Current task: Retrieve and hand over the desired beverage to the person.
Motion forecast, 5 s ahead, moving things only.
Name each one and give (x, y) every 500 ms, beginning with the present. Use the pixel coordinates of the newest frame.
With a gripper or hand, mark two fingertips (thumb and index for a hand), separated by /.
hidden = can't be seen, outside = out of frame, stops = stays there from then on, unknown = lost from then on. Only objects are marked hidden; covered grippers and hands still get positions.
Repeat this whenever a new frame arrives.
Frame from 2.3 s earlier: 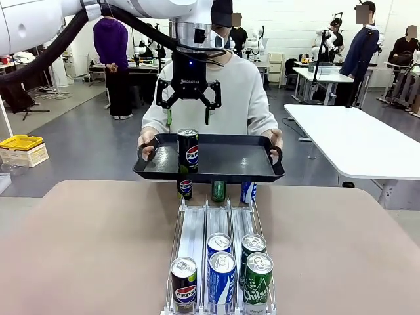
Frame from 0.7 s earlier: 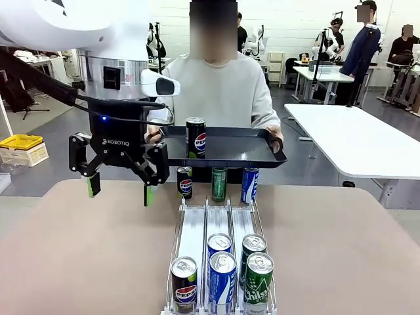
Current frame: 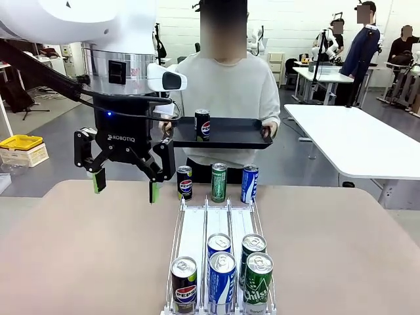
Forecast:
blue Pocari Sweat can: (249, 184) (249, 184) (249, 184) (249, 184) (249, 184) (249, 184) (249, 184) (249, 184) (252, 162) (254, 151) (250, 168)
human hand on the left: (165, 125)/(170, 129) (169, 129)/(173, 133) (168, 127)/(173, 132) (173, 125)/(172, 130) (171, 127)/(169, 133) (170, 128)/(167, 134) stops
human hand on the right: (268, 127)/(264, 132) (261, 129)/(263, 136) (261, 128)/(263, 135) (262, 126)/(264, 133) (260, 126)/(262, 134) (263, 128)/(269, 143) (249, 140)/(257, 144) (244, 164)/(253, 173) (248, 146)/(257, 152) (250, 136)/(258, 141) (246, 155)/(255, 160)
robot's left gripper: (152, 199)/(103, 190) (128, 163)/(88, 165) outside outside outside outside stops

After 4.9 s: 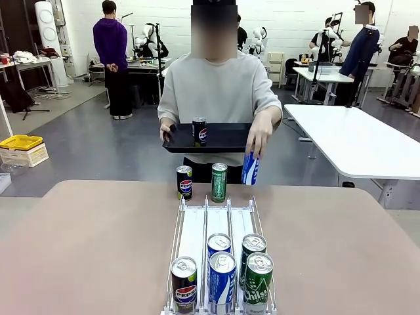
black serving tray: (213, 138) (213, 139) (212, 139) (211, 139) (209, 139) (210, 139) (214, 137) (219, 134) stops
blue Pocari Sweat can: (251, 165) (249, 180) (249, 182) (249, 182) (249, 182) (249, 182) (249, 182) (249, 182) (249, 182) hidden hidden
human hand on the right: (247, 152)/(255, 157) (245, 168)/(252, 173) (252, 143)/(262, 150) (255, 129)/(261, 138) (254, 129)/(253, 138) (255, 129)/(254, 137) (259, 128)/(259, 136) (263, 125)/(265, 134) (265, 122)/(267, 132) (267, 122)/(268, 132) (269, 122)/(268, 132)
robot's left gripper: outside outside outside outside (109, 128)/(58, 143) (182, 191)/(140, 175) (224, 223)/(178, 211) (230, 226)/(182, 220) (236, 226)/(188, 221) (249, 253)/(200, 250) (253, 258)/(206, 262)

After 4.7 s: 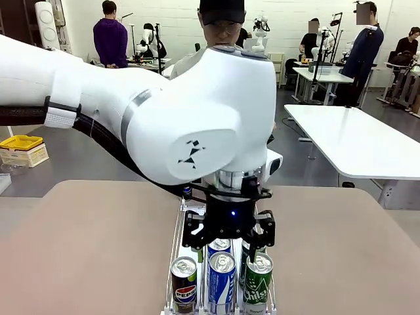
blue Pocari Sweat can: (222, 284) (222, 284) (222, 284) (222, 284) (222, 284) (221, 284) (220, 283) (216, 241) (223, 171) (242, 123) (241, 119)
blue Pocari Sweat can: (219, 262) (219, 262) (219, 262) (219, 262) (219, 262) (219, 262) (219, 262) (220, 273) (221, 284) stops
robot's left gripper: (251, 258)/(203, 257) (253, 261)/(207, 266) (248, 265)/(203, 270) (245, 265)/(201, 268) (239, 270)/(200, 273) (232, 273)/(212, 274) (229, 273)/(215, 274) (233, 251)/(205, 252) (240, 100)/(206, 104) (259, 96)/(224, 100) (258, 91)/(223, 96)

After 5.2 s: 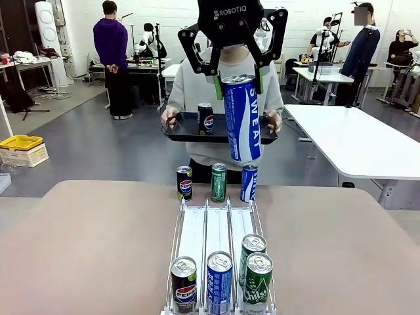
black serving tray: (221, 129) (216, 140) (212, 151) (212, 157) (212, 160) stops
black Pepsi can: (205, 119) (198, 130) (192, 140) (191, 148) (190, 152) stops
blue Pocari Sweat can: (241, 118) (229, 123) (220, 125) (236, 112) (245, 110) (245, 113) (245, 115) (239, 128) (231, 141) (229, 145) (229, 147)
human hand on the left: (168, 117)/(175, 121) (156, 126)/(165, 130) (146, 134)/(156, 138) (144, 141)/(153, 145) (142, 144)/(151, 148) stops
human hand on the right: (270, 116)/(268, 126) (273, 130)/(271, 138) (276, 143)/(274, 149) (279, 147)/(274, 154) (280, 149)/(275, 158) stops
robot's left gripper: (258, 91)/(223, 96) (233, 106)/(206, 106) (234, 104)/(210, 105) (249, 95)/(226, 97) (256, 97)/(234, 98) (257, 98)/(235, 99) (257, 99)/(235, 99) (253, 113)/(230, 113) (245, 129)/(224, 128) (242, 131)/(221, 130) (241, 133)/(221, 132)

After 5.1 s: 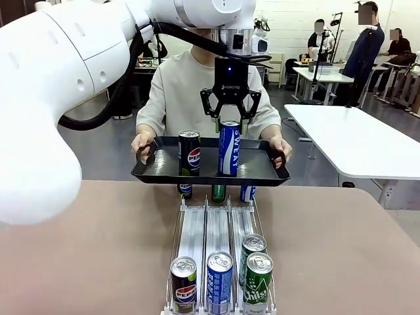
black serving tray: (211, 161) (212, 162) (211, 165) (211, 164) (211, 161) (211, 154) (214, 142) (237, 132) (263, 128) (282, 128) (301, 129)
black Pepsi can: (189, 154) (190, 155) (190, 161) (190, 159) (190, 155) (190, 146) (194, 133) (229, 121) (266, 119) (295, 122) (322, 124)
blue Pocari Sweat can: (229, 148) (230, 149) (229, 154) (228, 153) (229, 148) (228, 141) (230, 128) (256, 117) (282, 113) (301, 114) (316, 116)
human hand on the left: (140, 146)/(150, 149) (141, 146)/(150, 150) (141, 150)/(150, 154) (140, 150)/(150, 153) (140, 147)/(150, 150) (141, 140)/(150, 144) (149, 128)/(157, 132) (179, 123)/(183, 133) (216, 124)/(219, 134) (252, 130)/(256, 139) (294, 136)/(295, 144)
human hand on the right: (279, 149)/(275, 159) (280, 150)/(276, 161) (278, 152)/(275, 164) (277, 151)/(273, 162) (277, 147)/(273, 158) (275, 140)/(273, 152) (275, 130)/(273, 140) (278, 116)/(286, 126) (293, 110)/(299, 119) (296, 110)/(302, 116) (296, 112)/(304, 113)
robot's left gripper: (242, 134)/(221, 132) (246, 133)/(217, 131) (249, 131)/(215, 129) (248, 130)/(214, 128) (248, 121)/(213, 119) (263, 62)/(220, 61) (232, 38)/(193, 31) (191, 61)/(159, 54) (134, 143)/(105, 137) (109, 207)/(79, 198) (114, 196)/(84, 187)

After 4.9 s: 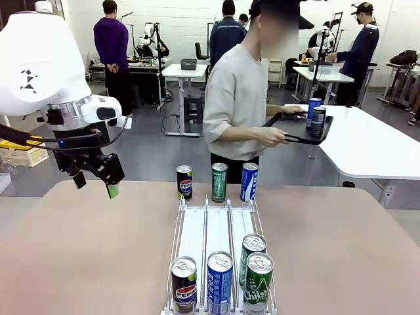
black serving tray: (297, 128) (317, 135) (337, 139) (353, 143) (359, 146) stops
black Pepsi can: (318, 123) (340, 130) (360, 134) (376, 139) (382, 141) stops
blue Pocari Sweat can: (314, 114) (326, 121) (345, 126) (360, 130) (366, 132) stops
human hand on the left: (285, 133)/(287, 142) (327, 148)/(325, 155) (353, 155)/(349, 161) (373, 160)/(368, 165) (378, 161)/(372, 166) stops
human hand on the right: (296, 110)/(304, 112) (299, 119)/(305, 119) (314, 124)/(322, 124) (327, 128)/(335, 128) (333, 129)/(341, 130) stops
robot's left gripper: (114, 196)/(84, 187) (114, 196)/(84, 188) (84, 182)/(60, 183) outside outside outside stops

